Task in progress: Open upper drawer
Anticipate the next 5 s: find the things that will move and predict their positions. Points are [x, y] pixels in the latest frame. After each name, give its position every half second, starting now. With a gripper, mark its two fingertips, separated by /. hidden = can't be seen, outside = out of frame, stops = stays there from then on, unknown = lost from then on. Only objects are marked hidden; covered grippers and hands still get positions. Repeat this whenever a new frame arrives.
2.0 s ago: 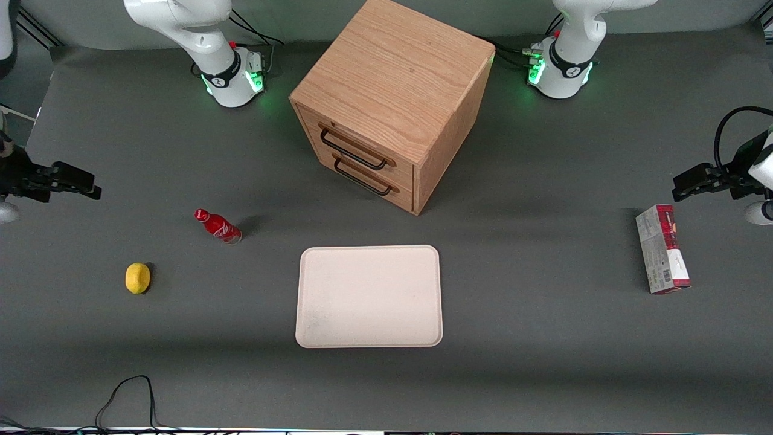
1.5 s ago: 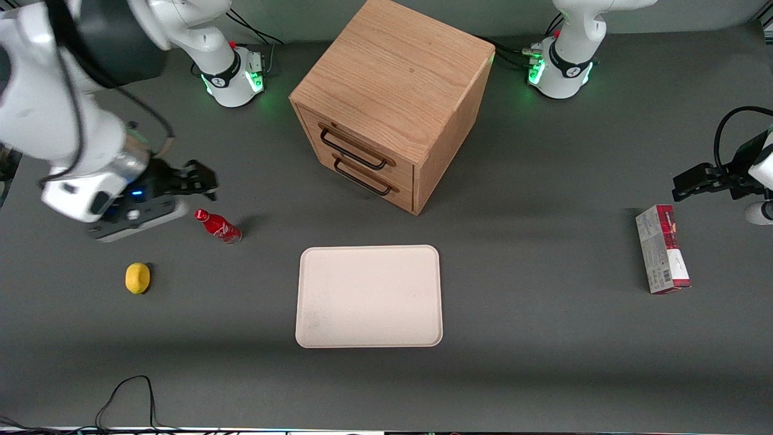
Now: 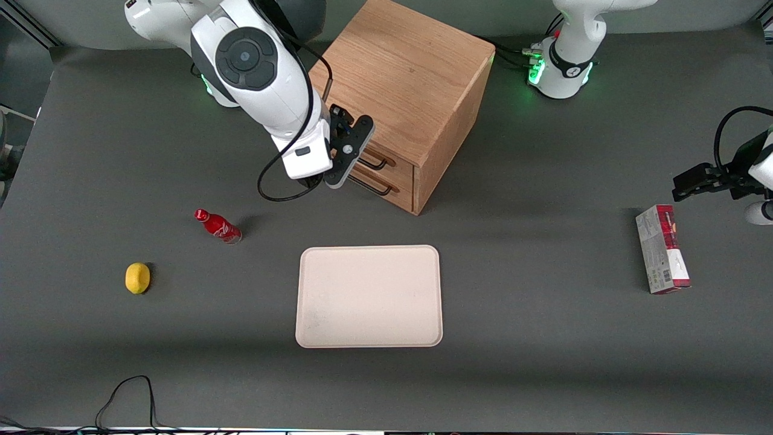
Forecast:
wooden upper drawer with black handle: [384, 108] [384, 108] [384, 108] [384, 108] [384, 108] [384, 108] [384, 108] [380, 113] [373, 124] [365, 134] [357, 146]
gripper: [324, 178]/[346, 140] [330, 175]/[350, 139] [329, 181]/[349, 147] [331, 183]/[349, 150] [333, 187]/[350, 153] [334, 189]/[351, 157] [334, 192]/[351, 159] [327, 201]/[346, 169] [321, 206]/[341, 174] [309, 219]/[330, 187] [301, 233]/[324, 202]

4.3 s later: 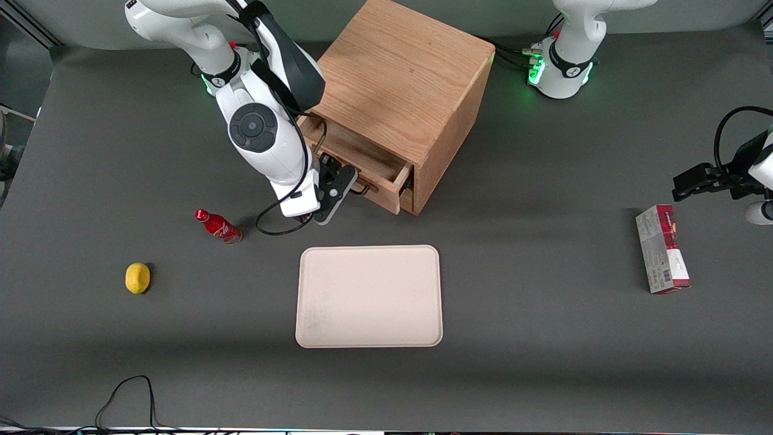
wooden upper drawer with black handle: [368, 129] [360, 141] [353, 152] [345, 164] [337, 175] [333, 182] [328, 189] stops
gripper: [314, 213]/[335, 182] [305, 226]/[328, 194] [295, 241]/[318, 210] [278, 253]/[304, 223] [271, 262]/[299, 232] [257, 276]/[286, 247] [256, 280]/[284, 250] [253, 282]/[282, 252] [241, 282]/[272, 250] [202, 279]/[239, 246] [115, 235]/[161, 215]

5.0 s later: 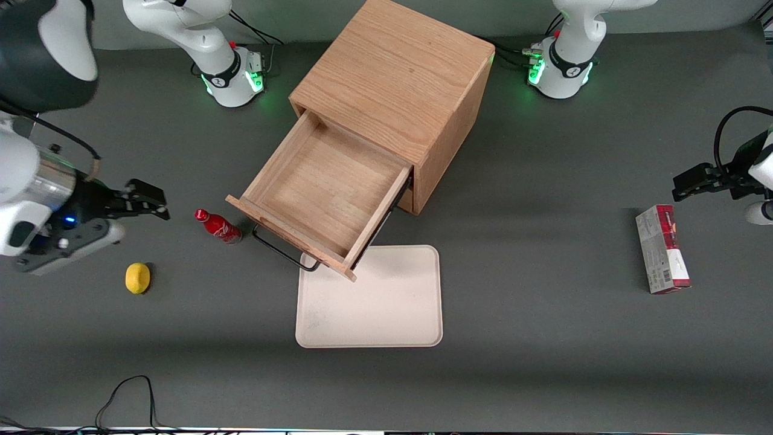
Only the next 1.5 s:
gripper: [119, 238]/[165, 216] [60, 214]/[107, 204] [55, 200]/[106, 193] [45, 197]/[95, 194]

